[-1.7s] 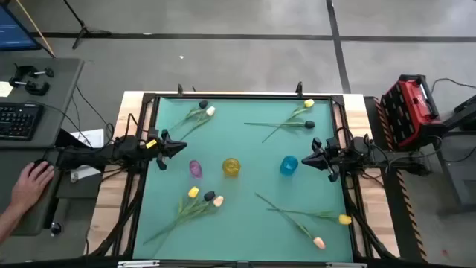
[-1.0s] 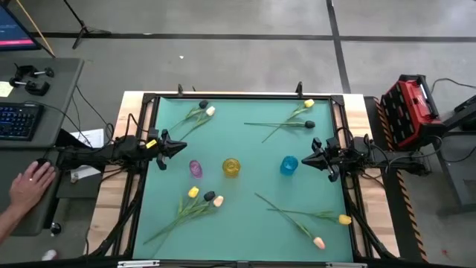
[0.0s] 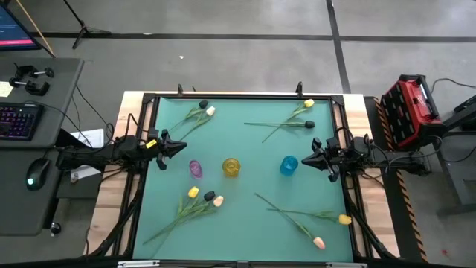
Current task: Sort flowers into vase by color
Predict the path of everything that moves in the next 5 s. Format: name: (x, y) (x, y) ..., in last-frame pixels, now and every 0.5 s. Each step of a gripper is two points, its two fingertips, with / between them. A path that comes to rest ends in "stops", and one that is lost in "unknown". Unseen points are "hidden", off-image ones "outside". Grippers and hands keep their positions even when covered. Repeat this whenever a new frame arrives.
robot's left gripper: (187, 145)/(187, 145) (187, 145)/(187, 145) (187, 145)/(187, 145) (187, 145)/(187, 145) (187, 145)/(187, 145) (187, 145)/(187, 145) (187, 145)/(187, 145) (187, 145)/(187, 145) (172, 116)/(172, 116) (191, 112)/(197, 114) (192, 122)/(199, 125)

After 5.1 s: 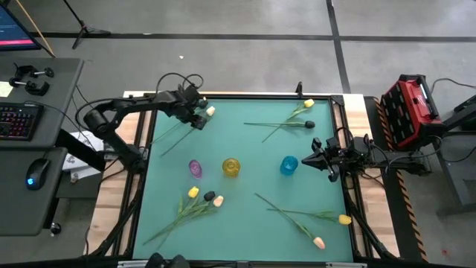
pale pink tulip: (192, 130) (192, 130) (196, 122) (205, 103) (218, 115) (226, 128) (230, 136) (232, 146) (236, 140) (239, 138) (240, 138)
robot's left gripper: (191, 119)/(198, 123) (195, 126)/(201, 130) (202, 115)/(202, 115) (208, 99)/(208, 99) (223, 115)/(223, 115) (229, 128)/(229, 128) (232, 135)/(232, 135) (233, 141)/(234, 147) (215, 125)/(219, 135) (202, 152)/(205, 161) (192, 207)/(195, 218)

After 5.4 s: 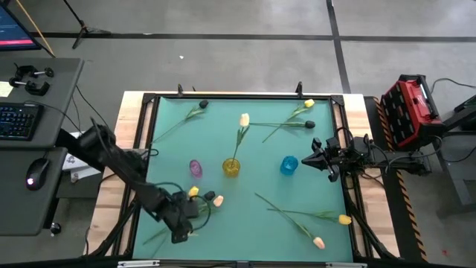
pale pink tulip: (188, 217) (188, 217) (189, 216) (194, 217) (221, 183) (236, 142) (236, 134) (234, 134) (233, 137) stops
robot's left gripper: (189, 215)/(190, 228) (189, 214)/(190, 227) (190, 213)/(191, 223) (195, 216)/(195, 216) (220, 196)/(220, 196) (241, 141)/(241, 141) (234, 139)/(234, 139) (234, 139)/(234, 139) (231, 141)/(234, 146) (215, 139)/(220, 151) (210, 152)/(213, 165)

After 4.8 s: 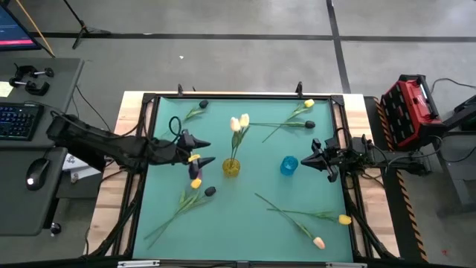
robot's left gripper: (211, 145)/(215, 158) (205, 162)/(206, 175) (202, 165)/(202, 179) (201, 155)/(204, 166) (204, 155)/(206, 165) (205, 169)/(201, 184) (217, 183)/(211, 199) (247, 192)/(240, 209) (274, 205)/(267, 220) (275, 197)/(271, 208) (267, 196)/(265, 201)
robot's right gripper: (301, 163)/(301, 163) (301, 163)/(301, 163) (301, 163)/(301, 163) (301, 161)/(301, 161) (309, 132)/(309, 132) (288, 162)/(288, 162) (303, 250)/(303, 250) (300, 248)/(300, 248) (298, 243)/(298, 243) (294, 239)/(294, 239) (294, 239)/(294, 239)

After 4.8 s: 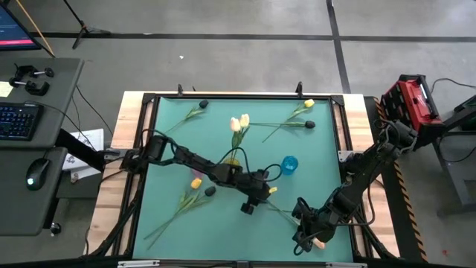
pale pink tulip: (295, 223) (294, 215) (293, 208) (293, 204) hidden hidden (301, 88) (280, 72) (272, 75) (274, 81) (278, 81)
robot's left gripper: (269, 196)/(267, 203) (264, 198)/(262, 201) (259, 195)/(259, 195) (260, 180)/(260, 180) (262, 161)/(262, 161) (261, 125)/(261, 125) (245, 99)/(245, 99) (227, 105)/(227, 105) (225, 115)/(225, 115) stops
robot's right gripper: (294, 239)/(294, 239) (294, 239)/(294, 239) (290, 242)/(290, 242) (274, 215)/(274, 215) (270, 194)/(270, 194) (267, 186)/(266, 184) (263, 157)/(262, 152) (266, 117)/(266, 111) (249, 104)/(253, 97) (248, 92)/(253, 85) (251, 87)/(254, 83)

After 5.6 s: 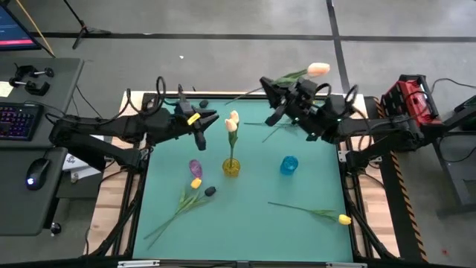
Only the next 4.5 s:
pale pink tulip: (283, 80) (303, 91) (251, 138) (234, 144) (233, 145) (231, 147) (230, 152) (224, 140) stops
robot's left gripper: (217, 112)/(219, 115) (184, 104)/(191, 114) (189, 118)/(192, 128) stops
robot's right gripper: (261, 80)/(261, 80) (278, 96)/(278, 96) (242, 146)/(242, 146) (226, 147)/(226, 147) (224, 147)/(224, 147) (223, 146)/(223, 146) (224, 154)/(228, 146) (244, 158)/(249, 143) (273, 181)/(278, 166) (308, 220)/(322, 214)

